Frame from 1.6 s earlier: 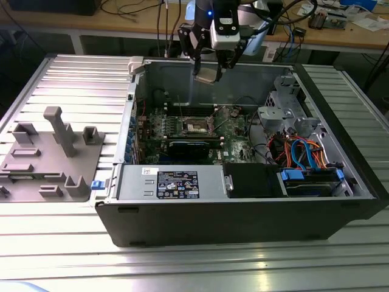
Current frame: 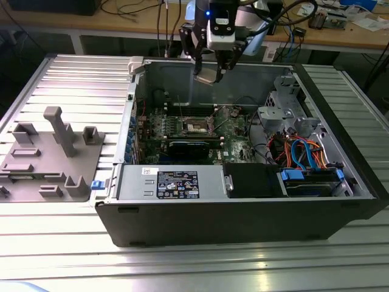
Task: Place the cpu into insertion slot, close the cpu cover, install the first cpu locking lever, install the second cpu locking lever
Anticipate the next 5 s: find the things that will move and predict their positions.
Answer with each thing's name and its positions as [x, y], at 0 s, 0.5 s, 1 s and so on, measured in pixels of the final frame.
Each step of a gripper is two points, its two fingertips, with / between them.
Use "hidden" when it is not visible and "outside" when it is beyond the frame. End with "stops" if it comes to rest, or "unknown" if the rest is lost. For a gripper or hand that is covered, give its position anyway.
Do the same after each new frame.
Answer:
gripper: [217, 83]/[200, 76] [217, 84]/[201, 77] [217, 85]/[201, 77] [217, 87]/[201, 79] [216, 89]/[200, 81] stops

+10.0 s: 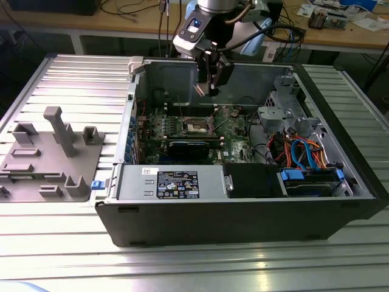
square silver CPU chip: [206, 88] [206, 89] [206, 90] [206, 91] [207, 92] [207, 93] [206, 94] [206, 96] [206, 97] stops
gripper: [211, 97]/[203, 86] [211, 98]/[204, 87] [210, 99]/[205, 87] [210, 99]/[205, 87] [209, 100]/[205, 88] [208, 103]/[206, 91] [208, 103]/[206, 92] [208, 104]/[206, 92] [207, 106]/[206, 94] [207, 108]/[205, 96] [207, 109]/[205, 97]

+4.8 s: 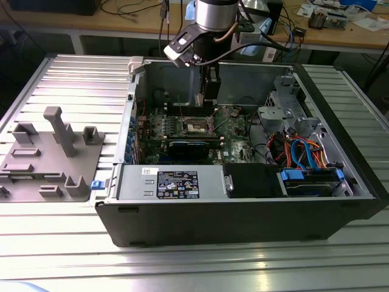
square silver CPU chip: [206, 100] [206, 100] [206, 101] [205, 102] [205, 105] [204, 108] [204, 110] [204, 111] [204, 112] [202, 115] [201, 117]
gripper: [207, 109]/[205, 97] [207, 109]/[205, 97] [207, 109]/[205, 97] [206, 111]/[205, 99] [206, 114]/[204, 102] [205, 117]/[203, 106] [204, 119]/[203, 107] [204, 120]/[203, 108] [204, 121]/[203, 110] [203, 125]/[202, 113] [201, 127]/[200, 115]

